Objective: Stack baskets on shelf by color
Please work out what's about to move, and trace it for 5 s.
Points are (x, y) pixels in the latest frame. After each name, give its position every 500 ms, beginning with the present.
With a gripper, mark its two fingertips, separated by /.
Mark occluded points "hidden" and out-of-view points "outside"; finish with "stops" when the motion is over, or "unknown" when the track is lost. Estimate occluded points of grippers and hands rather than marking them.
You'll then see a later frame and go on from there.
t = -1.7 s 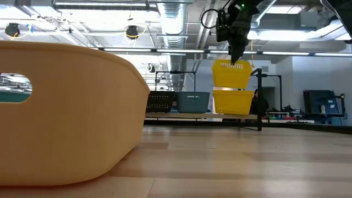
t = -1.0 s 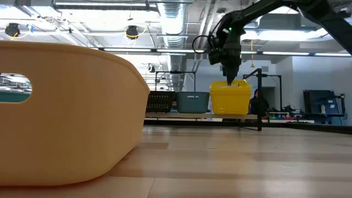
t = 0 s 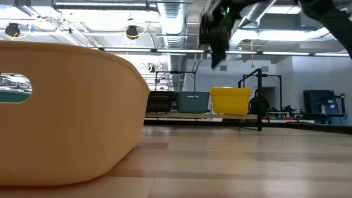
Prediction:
robot's left gripper: outside outside (100, 1)/outside (65, 48)/(66, 47) outside/(1, 81) (2, 93)/(8, 95) outside/(4, 94) (41, 102)/(49, 99) (56, 77)/(57, 79) (56, 80)/(59, 82) (48, 96)/(48, 98)
robot's right gripper: (211, 65)/(212, 68) (198, 15)/(196, 22) outside/(187, 2) outside outside outside outside outside stops

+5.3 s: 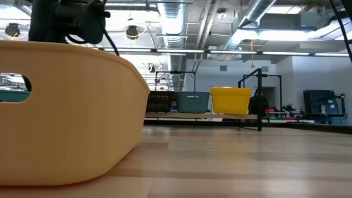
teal green basket: (47, 115) (86, 80) (123, 34) (136, 20) (155, 16) (180, 52) (189, 58) (197, 64) (191, 80) (188, 85) (188, 88)
robot's left gripper: (40, 108)/(40, 111) (61, 104)/(61, 104) (112, 28)/(112, 28) (125, 15)/(125, 15) (146, 17)/(146, 17) (178, 48)/(178, 48) (188, 55)/(188, 55) (194, 60)/(194, 60) (191, 76)/(191, 76) (189, 79)/(189, 79) (189, 88)/(189, 88)
robot's right gripper: outside outside outside/(204, 0) outside outside outside outside stops

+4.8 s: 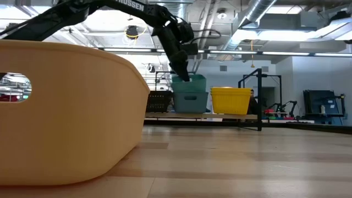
teal green basket: (189, 86) (188, 91) (188, 92) (188, 93) (188, 96) (188, 99) stops
robot's left gripper: (189, 83)/(189, 83) (188, 88)/(188, 88) (188, 88)/(188, 88) (187, 88)/(187, 89) (188, 88)/(188, 89) (190, 71)/(192, 74) (157, 24)/(161, 17) outside outside outside outside

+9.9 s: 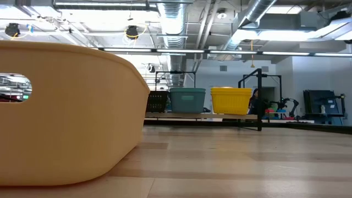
black perforated basket: hidden hidden hidden hidden hidden hidden (32, 87) (109, 15) (136, 25) (150, 56) (146, 78)
beige plastic basket: (47, 112) (47, 112) (47, 112) (47, 112) (47, 112) (49, 112) (72, 113) (136, 114) (149, 114) stops
robot's left gripper: outside outside outside outside outside outside (23, 84)/(23, 84) outside (138, 22)/(138, 22) (147, 55)/(147, 55) (140, 68)/(140, 68)

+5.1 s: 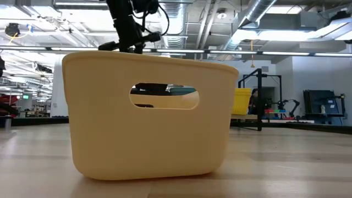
black perforated basket: (145, 82) (147, 93) (147, 95) (148, 96) (148, 97) (148, 98) (148, 98) (148, 98) (148, 98) (148, 98) hidden
beige plastic basket: (149, 114) (149, 114) (149, 114) (149, 114) (149, 114) (149, 114) (149, 114) (149, 114) (149, 114) (149, 114) (183, 91)
robot's left gripper: (140, 70)/(140, 70) (139, 83)/(139, 83) (137, 83)/(139, 83) (140, 77)/(149, 75) (148, 7)/outside outside outside outside outside outside outside
robot's right gripper: outside outside outside outside outside outside outside (173, 48)/(173, 55) (156, 51)/(157, 65) (172, 93)/(168, 104) (175, 116)/(175, 118)

